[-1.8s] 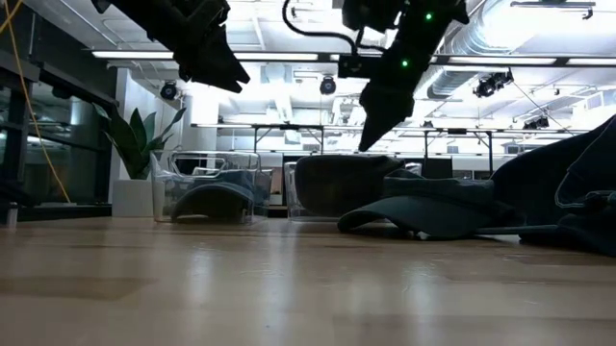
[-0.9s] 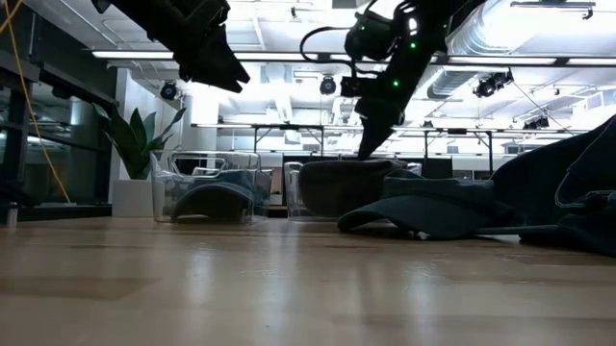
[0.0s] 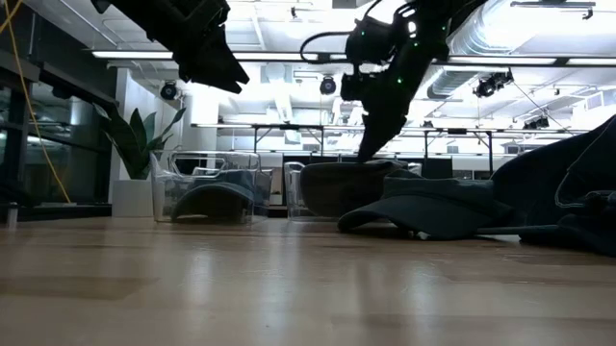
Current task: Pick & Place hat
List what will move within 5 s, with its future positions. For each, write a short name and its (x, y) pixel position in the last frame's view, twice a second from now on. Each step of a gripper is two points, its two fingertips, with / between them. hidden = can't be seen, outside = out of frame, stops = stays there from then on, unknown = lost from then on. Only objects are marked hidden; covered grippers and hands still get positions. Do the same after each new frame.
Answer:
robot's left gripper: (240, 91)/(247, 82) (240, 91)/(247, 82) (241, 91)/(247, 81) (239, 93)/(246, 83) (240, 92)/(246, 82) (240, 92)/(246, 82) (240, 92)/(246, 82) (237, 95)/(244, 85) (236, 97)/(242, 87) (231, 103)/(236, 94) (225, 109)/(228, 102)
robot's right gripper: (355, 164)/(355, 164) (361, 168)/(361, 168) (358, 180)/(358, 180) (353, 177)/(353, 177) (354, 163)/(354, 163) (356, 173)/(356, 173) (354, 191)/(354, 191) (342, 159)/(342, 159) (355, 126)/(355, 126) (370, 107)/(370, 107) (382, 146)/(383, 149)

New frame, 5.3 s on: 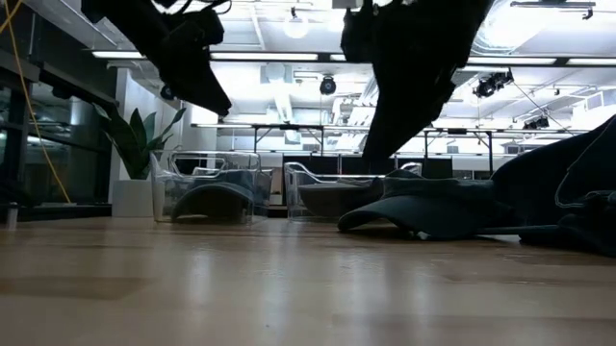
robot's left gripper: (227, 115)/(229, 108) (224, 133)/(226, 128) (236, 125)/(237, 119) (238, 123)/(230, 116) (234, 129)/(225, 122) (231, 132)/(221, 126) (230, 134)/(220, 127) (224, 144)/(213, 138) (219, 149)/(207, 143) stops
robot's right gripper: (363, 160)/(367, 166) (350, 186)/(359, 178) (362, 229)/(373, 204) (375, 235)/(388, 208) (371, 234)/(388, 208) (395, 225)/(400, 217) (377, 185)/(377, 185) (345, 171)/(353, 166) (327, 219)/(358, 204) (346, 236)/(372, 217) (360, 232)/(381, 212)

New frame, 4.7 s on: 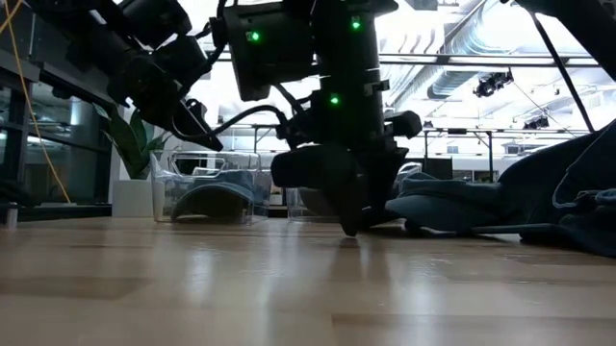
dark teal baseball cap: (443, 206) (442, 206) (442, 207) (442, 207) (443, 206) (444, 206) (446, 206) (449, 206) (433, 193) (414, 168) (395, 141)
navy cap with embroidered logo: (563, 189) (563, 189) (563, 189) (563, 189) (563, 189) (563, 189) (565, 191) (575, 196) (569, 197) (566, 196) (564, 196)
robot's left gripper: (220, 147)/(208, 142) (220, 147)/(208, 142) (220, 147)/(208, 142) (220, 148)/(208, 142) (219, 149)/(207, 143) (220, 148)/(208, 142) (220, 148)/(208, 142) (220, 148)/(209, 142) (222, 144)/(211, 137) (229, 136)/(221, 127) (241, 115)/(236, 103)
robot's right gripper: (357, 234)/(379, 214) (339, 212)/(361, 194) (358, 210)/(372, 189) (375, 229)/(382, 202) (370, 229)/(377, 201) (390, 235)/(397, 204) (393, 236)/(402, 210) (403, 223)/(404, 221) (395, 167)/(396, 167) (391, 113)/(391, 113) (391, 59)/(392, 59)

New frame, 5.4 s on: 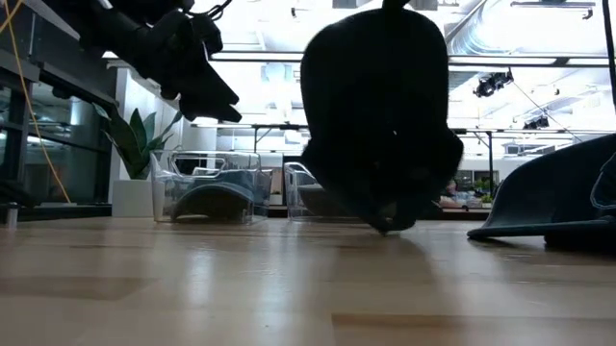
dark teal baseball cap: (379, 119) (346, 71) (320, 66) (295, 54) (276, 43) (267, 49) (261, 52) (259, 54) (253, 57) (223, 70) (210, 73)
robot's left gripper: (239, 117)/(237, 101) (246, 97)/(243, 70) (242, 36)/(232, 31) (225, 5)/(220, 17) (229, 5)/(228, 25) outside/(241, 12) outside/(245, 4) outside (239, 2)/(239, 2) (216, 23)/(216, 23) (204, 26)/(204, 26)
robot's right gripper: (385, 20)/(385, 20) outside outside outside outside outside outside outside outside outside (368, 47)/(376, 37)

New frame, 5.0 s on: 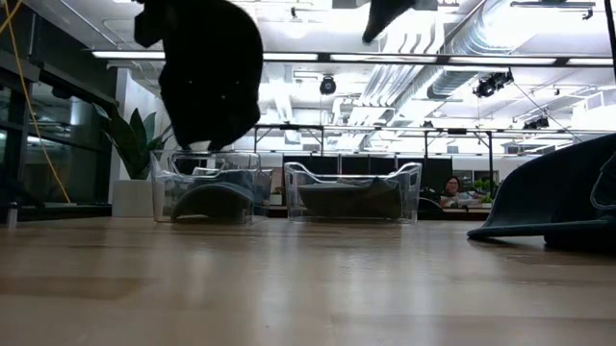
dark teal baseball cap: (210, 73) (237, 58) (242, 89) (235, 111) (229, 132) (229, 145) (227, 151) (224, 154) (221, 156) (218, 156) (214, 156)
clear plastic bin: (211, 187) (211, 187) (211, 187) (211, 187) (211, 187) (211, 187) (209, 187) (206, 187) (203, 187) (199, 187) (196, 187)
blue baseball cap: (218, 196) (218, 196) (218, 196) (218, 196) (218, 196) (218, 196) (215, 196) (212, 197) (209, 197) (206, 197) (202, 197)
robot's left gripper: (204, 26)/(204, 26) (224, 7)/(224, 7) (230, 43)/(230, 44) (229, 76)/(229, 76) (224, 99)/(224, 99) (218, 125)/(218, 125) (215, 140)/(215, 140) (212, 142)/(212, 142) (212, 142)/(212, 142) (207, 139)/(207, 139) (208, 138)/(208, 138)
robot's right gripper: (368, 47)/(376, 37) (384, 126)/(396, 113) (388, 129)/(400, 117) (388, 130)/(400, 119) (388, 131)/(400, 119) (387, 129)/(399, 118) (386, 132)/(398, 121) (326, 79)/(343, 74) (259, 81)/(270, 81) (239, 113)/(249, 111) (238, 127)/(248, 125)

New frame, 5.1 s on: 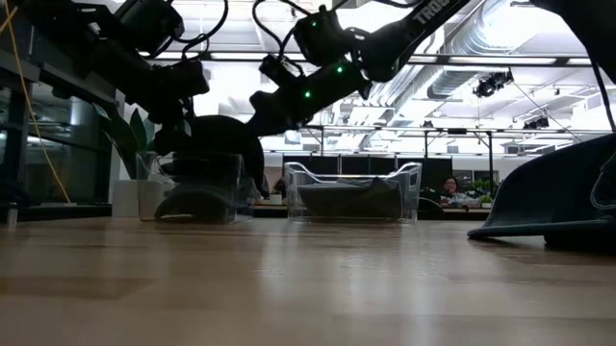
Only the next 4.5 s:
dark teal baseball cap: (214, 156) (210, 154) (200, 132) (196, 130) (189, 131) (183, 132) (178, 141) (184, 159) (205, 168) (210, 168)
clear plastic bin: (195, 187) (188, 187) (167, 186) (166, 186) (166, 186) (167, 186) (170, 186) (184, 187) (211, 187) (217, 187)
blue baseball cap: (201, 197) (194, 197) (173, 196) (171, 196) (172, 196) (172, 196) (175, 197) (188, 198) (213, 200) (220, 200)
robot's left gripper: (208, 138)/(208, 138) (209, 135)/(209, 138) (218, 96)/(218, 99) (213, 93)/(213, 96) (213, 80)/(216, 97) (191, 30)/(199, 60) (172, 7)/(189, 28) (166, 16)/(186, 34) (181, 26)/(201, 44) (183, 28)/(203, 47)
robot's right gripper: (237, 130)/(247, 128) (240, 125)/(241, 125) (240, 111)/(240, 111) (241, 105)/(241, 105) (242, 107)/(242, 107) (236, 92)/(236, 92) (213, 123)/(213, 123) (227, 164)/(227, 163) (253, 163)/(253, 163) (245, 151)/(250, 144)

